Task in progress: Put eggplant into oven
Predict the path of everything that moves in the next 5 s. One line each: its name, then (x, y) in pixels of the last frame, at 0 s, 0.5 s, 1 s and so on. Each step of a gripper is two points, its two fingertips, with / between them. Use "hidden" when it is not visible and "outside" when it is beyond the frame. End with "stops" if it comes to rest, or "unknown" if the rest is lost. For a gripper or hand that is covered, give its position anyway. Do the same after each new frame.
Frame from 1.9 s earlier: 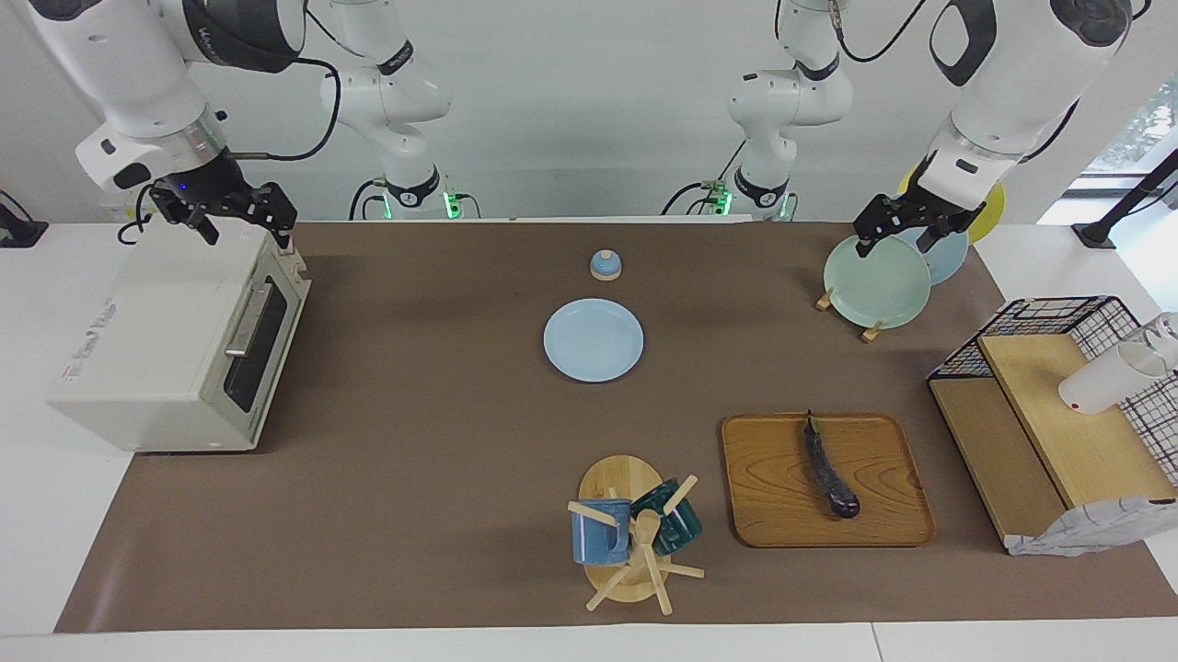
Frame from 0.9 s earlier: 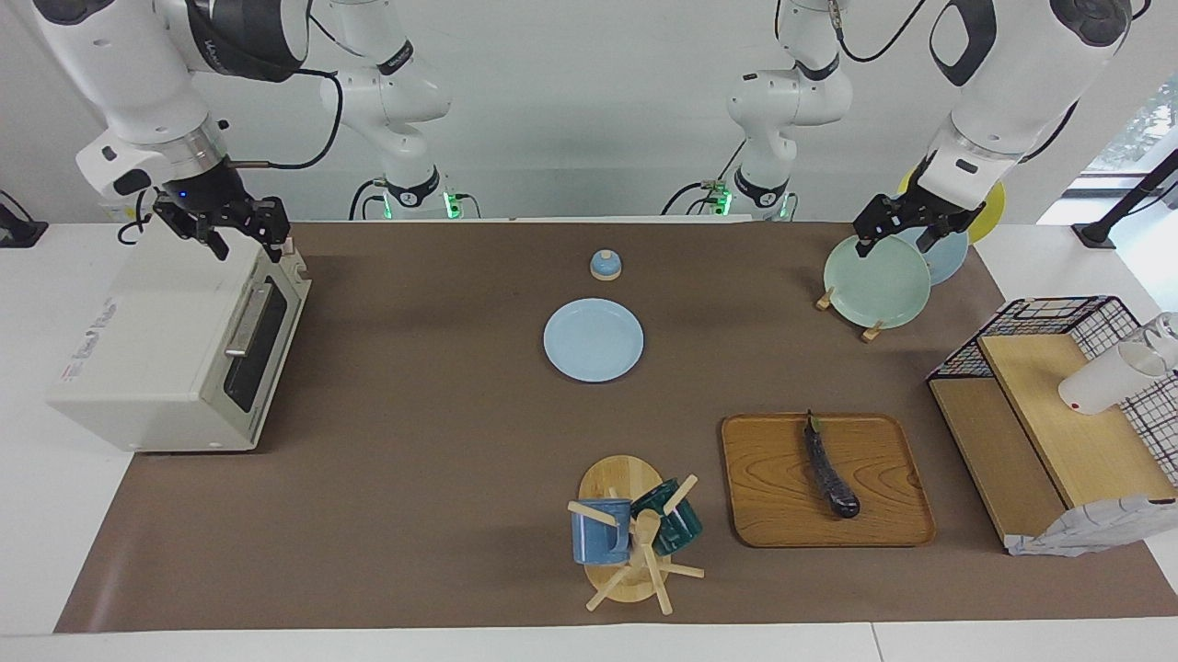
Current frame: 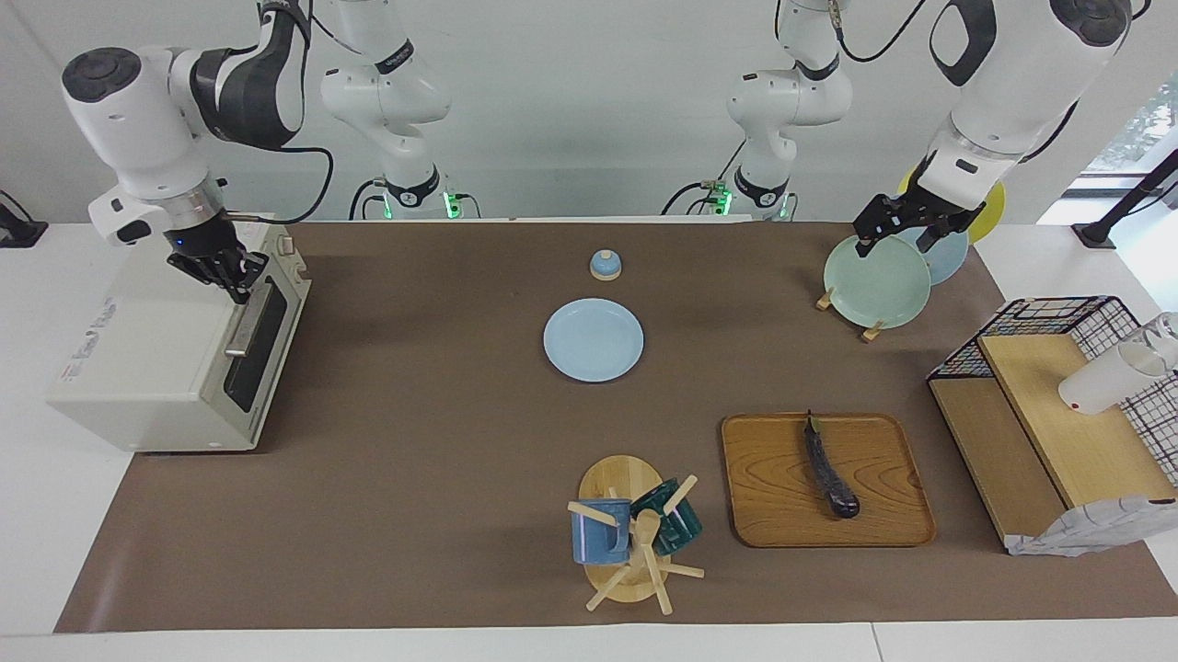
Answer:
dark purple eggplant: (830, 474) (830, 474) (830, 474) (830, 474) (830, 474) (830, 474) (830, 474) (829, 476) (812, 462) (675, 372) (602, 326)
oven door with glass window: (260, 349) (261, 350) (283, 354) (305, 362) (317, 371) stops
robot's left gripper: (865, 252)/(921, 247) (865, 252)/(921, 247) (865, 252)/(921, 247) (864, 251)/(920, 246) (870, 281)/(927, 277) (823, 419)/(874, 415) (804, 460)/(853, 457) (813, 465)/(830, 465) (801, 455)/(815, 456) (666, 341)/(681, 342) (584, 317)/(597, 318)
robot's right gripper: (244, 305)/(244, 305) (258, 318)/(259, 318) (311, 331)/(312, 331) (360, 361)/(361, 362) (373, 380)/(373, 380) (384, 368)/(385, 368) (362, 303)/(365, 304) (320, 242)/(355, 246) (296, 223)/(359, 227) stops

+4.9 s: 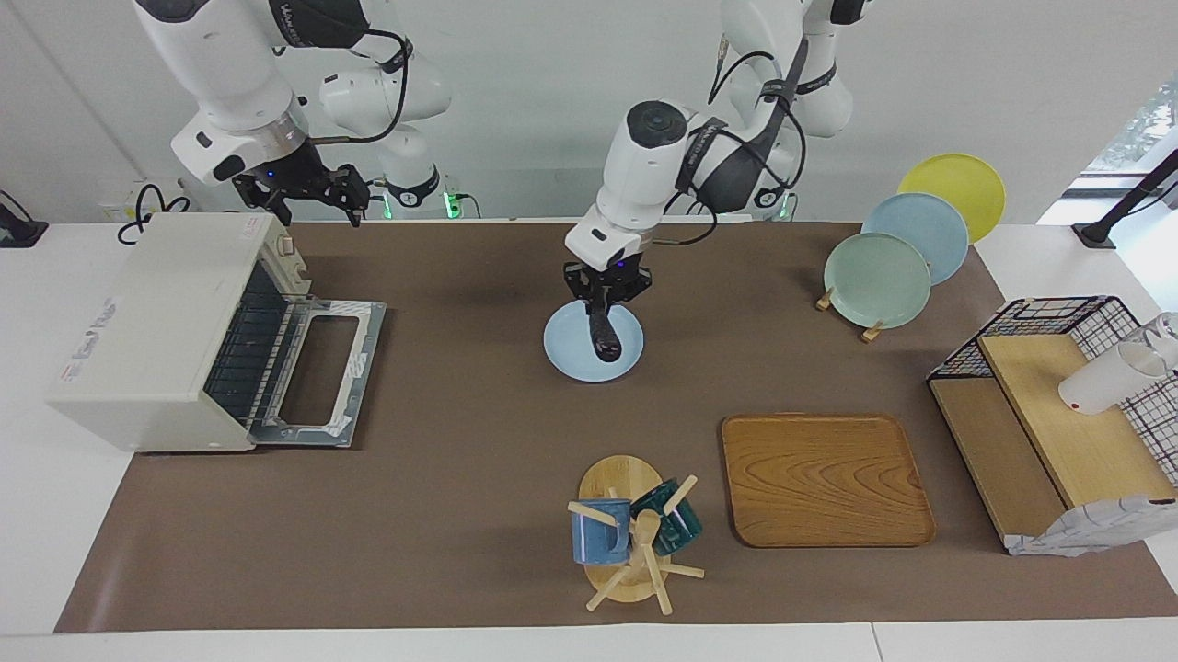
dark purple eggplant: (602, 326) (601, 329) (594, 335) (584, 342) (585, 342) (585, 342) (585, 350) (581, 359) (579, 360) (546, 355) (434, 348)
light blue plate: (593, 340) (593, 340) (593, 340) (593, 340) (593, 340) (593, 340) (588, 347) (583, 355) (583, 357) (551, 354) (441, 345)
robot's left gripper: (579, 312)/(592, 313) (592, 325)/(604, 325) (583, 322)/(611, 323) (660, 332)/(712, 331) (815, 328)/(870, 328) (849, 249)/(907, 249) (854, 236)/(913, 234) (866, 232)/(928, 230) (888, 247)/(948, 243) (892, 245)/(953, 241) (886, 235)/(947, 231)
robot's right gripper: (288, 223)/(353, 225) (290, 224)/(355, 225) (293, 225)/(358, 226) (352, 246)/(418, 241) (564, 310)/(618, 306) (635, 367)/(680, 364) (633, 370)/(662, 369) (619, 354)/(651, 354) (615, 356)/(639, 356) (586, 348)/(587, 348) (438, 333)/(439, 333)

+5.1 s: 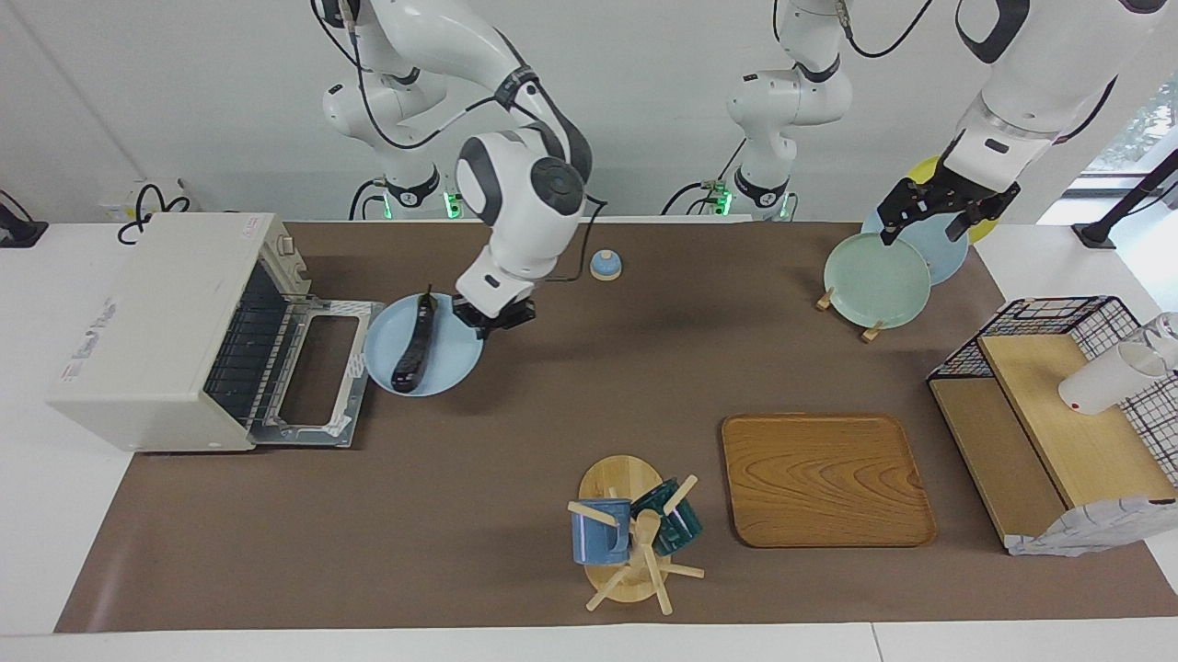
dark purple eggplant: (416, 348) (269, 354) (240, 348) (247, 350) (248, 351) (248, 351) (243, 349) hidden hidden hidden hidden
light blue plate: (423, 344) (286, 350) (257, 350) (260, 348) (261, 348) (261, 348) (251, 348) (224, 348) stops
oven door with glass window: (320, 373) (320, 373) (320, 373) (320, 373) (320, 373) (320, 373) (307, 364) (269, 351) (260, 349) stops
robot's left gripper: (883, 234)/(944, 230) (882, 233)/(943, 230) (880, 240)/(940, 237) (887, 224)/(948, 221) (889, 221)/(951, 217) (901, 181)/(964, 178) (883, 199)/(943, 196) (887, 207)/(947, 203) (894, 184)/(956, 181) (889, 216)/(949, 213) (888, 216)/(948, 213)
robot's right gripper: (409, 331)/(410, 331) (310, 331)/(310, 331) (298, 336)/(317, 335) (358, 345)/(387, 342) (391, 370)/(391, 370) (374, 374)/(374, 374) (359, 359)/(360, 359) (281, 322)/(282, 322) (243, 292)/(251, 291) (230, 235)/(294, 231) (234, 233)/(304, 232)

